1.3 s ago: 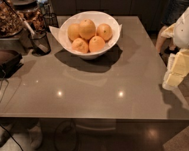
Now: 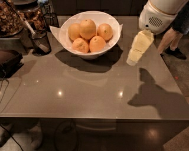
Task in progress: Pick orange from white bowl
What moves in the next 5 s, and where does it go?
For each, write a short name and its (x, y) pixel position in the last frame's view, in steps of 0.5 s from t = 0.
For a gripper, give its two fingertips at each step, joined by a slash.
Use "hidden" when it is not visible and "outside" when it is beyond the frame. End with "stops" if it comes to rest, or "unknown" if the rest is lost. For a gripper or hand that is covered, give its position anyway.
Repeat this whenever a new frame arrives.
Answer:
robot gripper: (131, 63)/(142, 24) (129, 62)/(142, 23) (124, 53)/(138, 17) (116, 44)/(132, 10) (107, 40)/(124, 8) (97, 37)/(113, 6) (91, 37)/(106, 7) (87, 38)/(101, 9) (83, 37)/(97, 11) (82, 37)/(95, 13) (84, 37)/(94, 15)

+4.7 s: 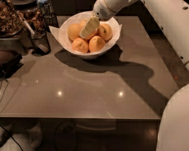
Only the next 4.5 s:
orange: (87, 29) (87, 29) (87, 29) (87, 29) (87, 29) (87, 29) (87, 25) (88, 22) (87, 23) (90, 23)
robot gripper: (82, 37)/(94, 13) (84, 38)/(93, 16) (84, 38)/(92, 18) (83, 38)/(91, 19) (84, 37)/(90, 21) (83, 37)/(89, 21) (83, 33)/(91, 16) (83, 31)/(91, 13) (82, 32)/(91, 14) (84, 33)/(93, 13)

